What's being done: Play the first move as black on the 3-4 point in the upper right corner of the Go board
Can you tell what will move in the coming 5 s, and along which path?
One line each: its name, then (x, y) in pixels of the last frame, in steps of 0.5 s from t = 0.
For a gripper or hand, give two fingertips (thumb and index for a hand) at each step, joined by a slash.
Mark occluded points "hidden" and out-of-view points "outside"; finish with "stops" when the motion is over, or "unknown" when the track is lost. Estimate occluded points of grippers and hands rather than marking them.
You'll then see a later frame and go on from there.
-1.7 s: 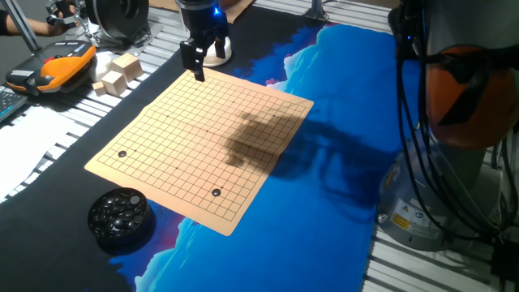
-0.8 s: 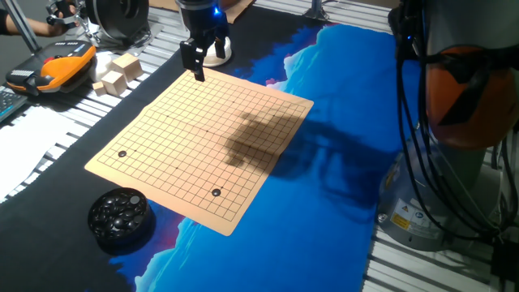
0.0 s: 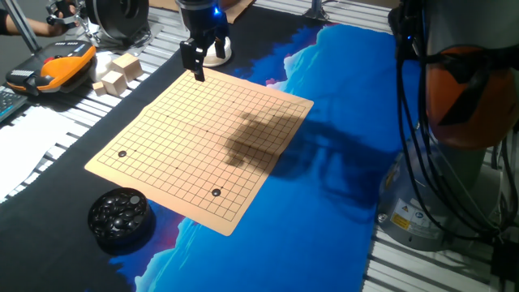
human hand: (71, 22)/(74, 8) (71, 22)/(74, 8) (71, 22)/(74, 8) (71, 22)/(74, 8) (70, 21)/(73, 8) (69, 19)/(72, 7) outside outside outside outside (47, 6)/(54, 2)
gripper: (201, 79)/(221, 58) (204, 79)/(219, 62) (209, 77)/(216, 68) (212, 73)/(212, 73) (212, 73)/(212, 73) (212, 73)/(212, 73) (212, 73)/(212, 73) (212, 73)/(212, 73) (203, 72)/(203, 72) (182, 83)/(182, 83) (182, 114)/(182, 114)

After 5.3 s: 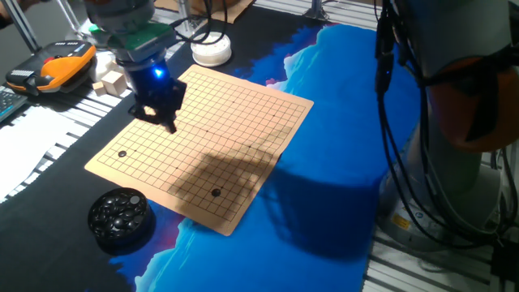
gripper: (173, 128)/(173, 128) (162, 140)/(162, 140) (154, 146)/(158, 144) (131, 167)/(145, 161) (121, 183)/(134, 177) (115, 196)/(129, 190) (114, 211)/(128, 205) (114, 219)/(128, 214) stops

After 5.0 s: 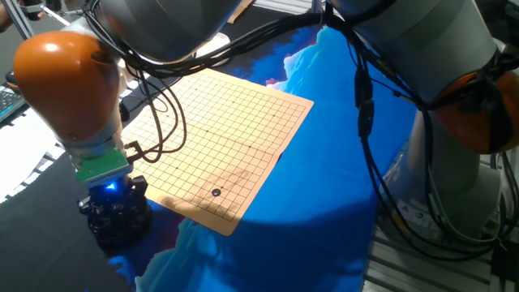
human hand: (28, 19)/(42, 15) (27, 17)/(42, 13) outside outside outside (25, 13)/(39, 9) (26, 15)/(41, 11) (27, 16)/(41, 12) (26, 15)/(41, 11) (26, 15)/(41, 11) (20, 10)/(35, 5)

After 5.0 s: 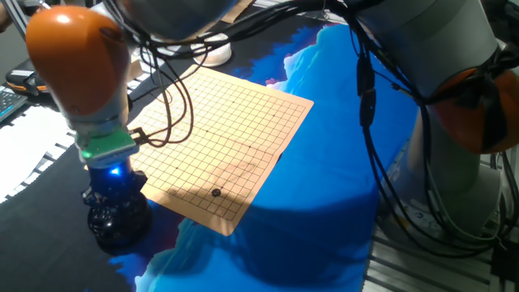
human hand: (20, 10)/(35, 5) (21, 11)/(36, 6) (27, 17)/(41, 13) (28, 18)/(42, 14) (28, 17)/(42, 13) (24, 14)/(39, 10) stops
gripper: (120, 214)/(120, 214) (112, 216)/(124, 211) (114, 224)/(128, 219) (114, 225)/(128, 220) (120, 224)/(122, 223) (119, 217)/(119, 217) (109, 211)/(123, 207) (103, 214)/(126, 207) (106, 218)/(125, 212) (110, 218)/(120, 215) (112, 213)/(117, 212)

